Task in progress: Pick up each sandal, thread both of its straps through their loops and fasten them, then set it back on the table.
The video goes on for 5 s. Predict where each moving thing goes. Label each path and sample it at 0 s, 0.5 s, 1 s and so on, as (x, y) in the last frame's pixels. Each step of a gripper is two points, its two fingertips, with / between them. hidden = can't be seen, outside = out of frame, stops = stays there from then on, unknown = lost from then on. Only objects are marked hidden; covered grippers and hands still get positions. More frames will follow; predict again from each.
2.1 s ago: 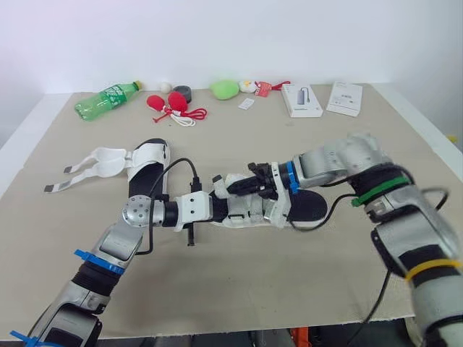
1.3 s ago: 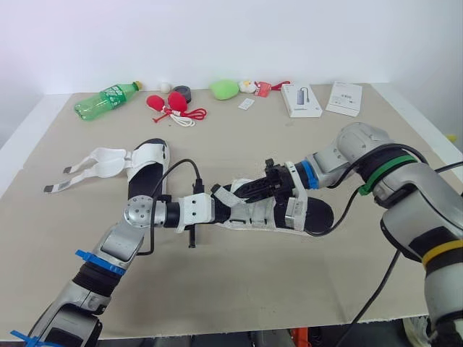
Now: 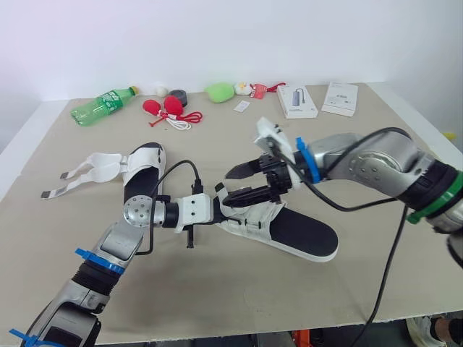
black and white strap sandal: (273, 224) (273, 224) (273, 224) (273, 224) (273, 224) (273, 224) (273, 224) (273, 224) (272, 223) (262, 212) (251, 200)
right gripper: (224, 177)/(222, 202) (217, 191)/(216, 197) (215, 189)/(214, 193) (213, 183)/(213, 185) (219, 173)/(220, 176) (217, 184)/(219, 187) (203, 214)/(207, 220) (218, 233)/(226, 252) (237, 232)/(252, 270) (246, 234)/(252, 265) (240, 230)/(243, 253)

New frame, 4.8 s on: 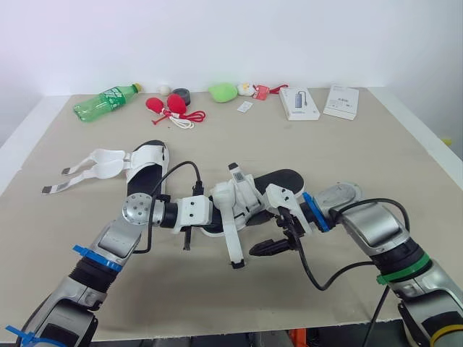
black and white strap sandal: (250, 200) (253, 199) (254, 198) (254, 196) (256, 195) (257, 195) stops
right gripper: (245, 224)/(249, 253) (233, 239)/(233, 253) (224, 242)/(224, 245) (225, 206)/(225, 209) (228, 197)/(229, 200) (232, 199)/(233, 201) stops

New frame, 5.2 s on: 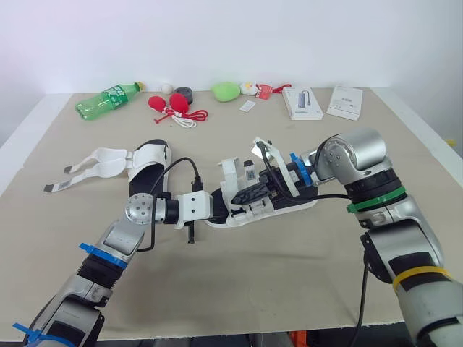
right gripper: (231, 201)/(231, 203) (232, 202)/(233, 204) (233, 202)/(234, 204) (231, 197)/(231, 200) (228, 193)/(229, 196) (227, 194)/(228, 196) (235, 209)/(236, 212) (257, 214)/(258, 219) (249, 217)/(243, 230) (240, 225)/(235, 236) (245, 246)/(245, 249)

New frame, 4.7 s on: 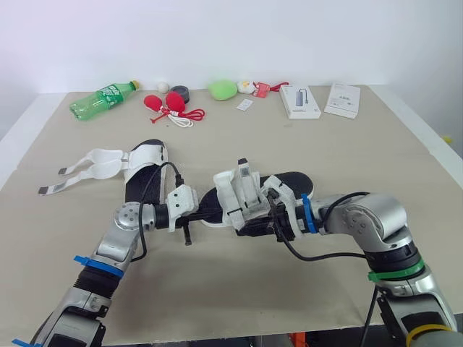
right gripper: (237, 231)/(237, 234) (250, 256)/(250, 260) (252, 260)/(252, 264) (273, 248)/(276, 269) (251, 211)/(262, 236) (242, 219)/(255, 237) (239, 227)/(248, 239) (237, 232)/(240, 238) (233, 230)/(236, 234) (223, 192)/(224, 196) (228, 173)/(227, 184)

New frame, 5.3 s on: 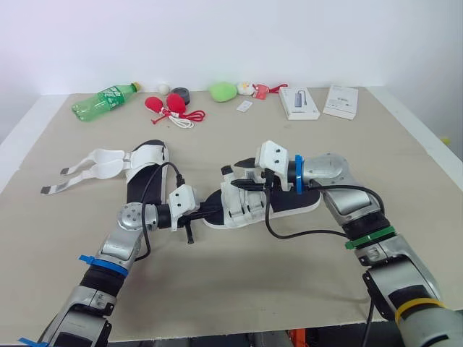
black and white strap sandal: (260, 200) (260, 200) (261, 202) (260, 202) (255, 200) (251, 198) (247, 196) (244, 195) (244, 198) (248, 198) (266, 161)
left gripper: (229, 205)/(230, 210) (229, 205)/(230, 210) (231, 205)/(231, 210) (226, 192)/(227, 199) (213, 183)/(221, 223) (211, 187)/(220, 228) (211, 190)/(220, 231) (211, 191)/(221, 231) (211, 192)/(222, 233) (211, 191)/(222, 231) (208, 184)/(220, 222)
right gripper: (234, 165)/(231, 183) (217, 167)/(218, 171) (226, 170)/(227, 173) (243, 129)/(241, 141) (279, 158)/(277, 186) (258, 166)/(266, 193) (243, 171)/(257, 196) (239, 171)/(253, 193) (241, 175)/(250, 189) (249, 178)/(251, 183) (274, 151)/(273, 156)

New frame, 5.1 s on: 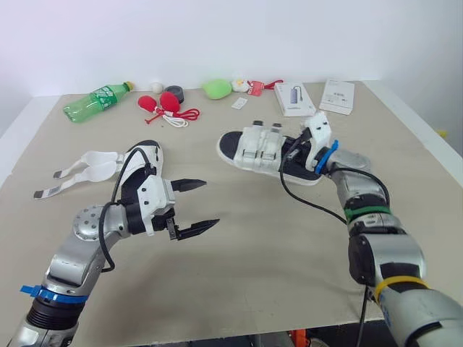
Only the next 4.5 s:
black and white strap sandal: (269, 154) (293, 164) (289, 167) (284, 169) (277, 162) stops
left gripper: (207, 182)/(220, 220) (211, 180)/(225, 216) (215, 182)/(228, 219) (218, 184)/(231, 221) (221, 184)/(234, 221) (213, 176)/(227, 210) (145, 172)/(180, 183) (149, 168)/(175, 177) (154, 165)/(171, 171) (160, 163)/(168, 167)
right gripper: (279, 145)/(277, 150) (295, 151)/(293, 155) (292, 153)/(289, 158) (288, 155)/(286, 160) (288, 143)/(279, 168) (248, 151)/(244, 179) (221, 156)/(224, 188) (220, 155)/(222, 187) stops

